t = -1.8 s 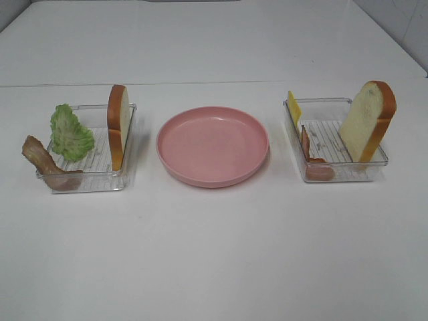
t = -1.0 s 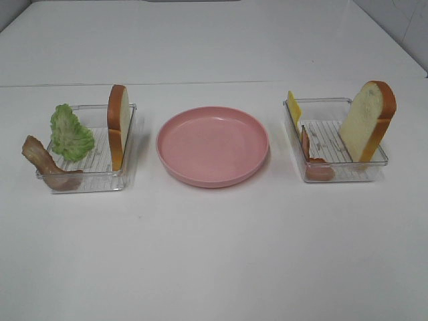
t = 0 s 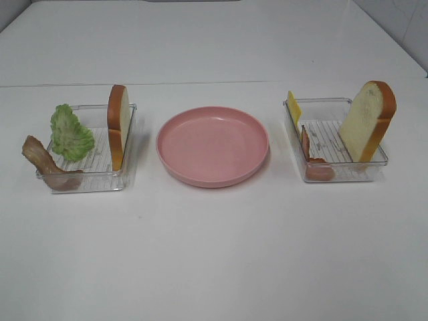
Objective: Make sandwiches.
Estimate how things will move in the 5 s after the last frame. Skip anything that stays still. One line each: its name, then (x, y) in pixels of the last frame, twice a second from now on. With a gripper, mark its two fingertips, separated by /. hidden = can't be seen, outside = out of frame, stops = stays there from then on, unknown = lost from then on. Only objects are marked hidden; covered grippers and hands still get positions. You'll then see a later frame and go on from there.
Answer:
white bread slice: (118, 128) (118, 128) (118, 128) (118, 128) (118, 128) (118, 128) (118, 128) (117, 130) (140, 85) (173, 86) (216, 127)
left gripper: outside outside outside (35, 69)/(87, 66) (78, 79)/(127, 83) (90, 105)/(136, 110) (106, 117)/(135, 120) (109, 115)/(126, 118) (126, 67)/(144, 70) (153, 69)/(173, 69) (193, 115)/(213, 112)

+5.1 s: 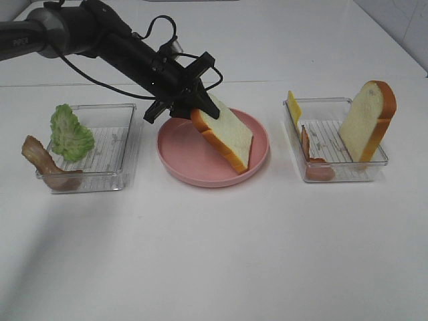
white bread slice: (222, 132) (220, 136) (218, 140) (216, 144) (214, 147) stops
green lettuce leaf: (71, 134) (71, 134) (71, 134) (71, 134) (71, 134) (71, 134) (71, 134) (72, 135) (72, 136) (83, 115) (140, 65)
left gripper: (199, 122)/(218, 118) (191, 128)/(224, 116) (164, 106)/(204, 94) (129, 69)/(171, 62) (94, 32)/(139, 29) (24, 46)/(72, 44) (36, 93)/(79, 91) (50, 108)/(76, 109) (63, 119)/(70, 121) (75, 96)/(81, 98) (131, 48)/(135, 47)

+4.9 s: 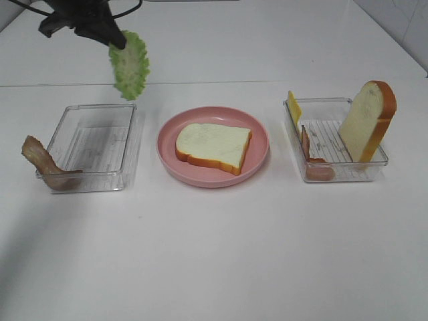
green lettuce leaf: (129, 65) (211, 69) (248, 108) (235, 133) (228, 140) (225, 142) stops
left gripper: (120, 47)/(124, 47) (202, 53)/(207, 51) (240, 93)/(245, 91) (221, 118)/(227, 117) (191, 123)/(213, 121) (163, 100)/(196, 99) (102, 47)/(140, 47) (26, 35)/(56, 33) (0, 74)/(30, 71) (0, 127)/(36, 124) (9, 148)/(46, 145)

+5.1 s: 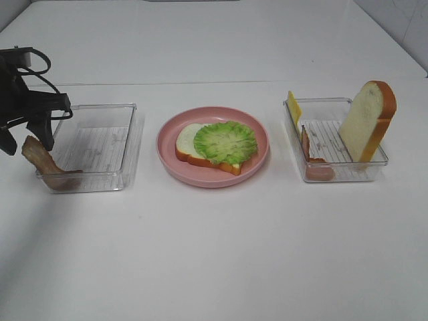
brown bacon strip: (49, 167) (49, 167) (51, 168) (65, 149) (116, 91) (178, 78) (248, 104) (224, 129) (214, 134) (210, 137) (209, 139)
left gripper: (12, 155)/(49, 150) (20, 158)/(48, 155) (37, 156)/(46, 155) (51, 134)/(57, 134) (102, 76)/(108, 75) (169, 64)/(173, 61) (239, 92)/(243, 88) (212, 117)/(217, 113) (197, 126)/(209, 119) (155, 113)/(180, 107) (82, 82)/(123, 80)

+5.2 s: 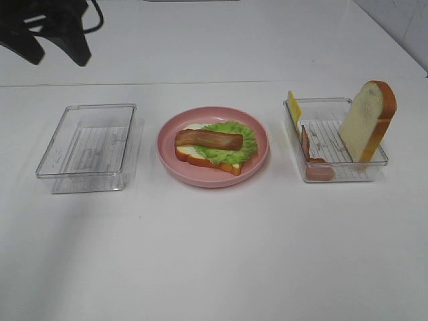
pinkish bacon strip: (314, 157) (314, 157) (314, 157) (314, 157) (314, 157) (314, 157) (314, 157) (314, 157) (314, 157) (315, 157) (306, 135)
right gripper: outside outside outside outside outside outside outside (300, 107)/(342, 112) (298, 128)/(331, 130) (302, 141)/(320, 142) (301, 118)/(305, 119)

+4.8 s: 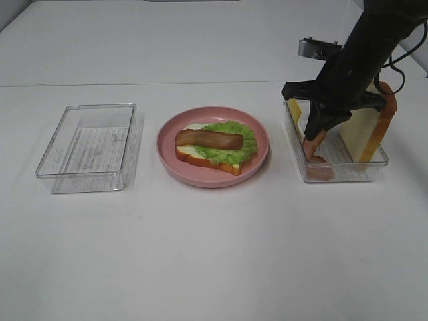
pinkish bacon strip: (316, 156) (291, 103) (220, 83) (192, 104) (198, 117) (211, 126) (223, 135) (226, 139) (229, 142) stops
right gripper: (308, 139)/(312, 140) (290, 86)/(294, 88) (222, 63)/(226, 67) (191, 82)/(195, 86) (202, 98)/(206, 102) (221, 113)/(225, 116) (237, 124)/(243, 127) (230, 115)/(252, 123) (223, 107)/(261, 118) (257, 82)/(299, 82) (272, 63)/(314, 60)

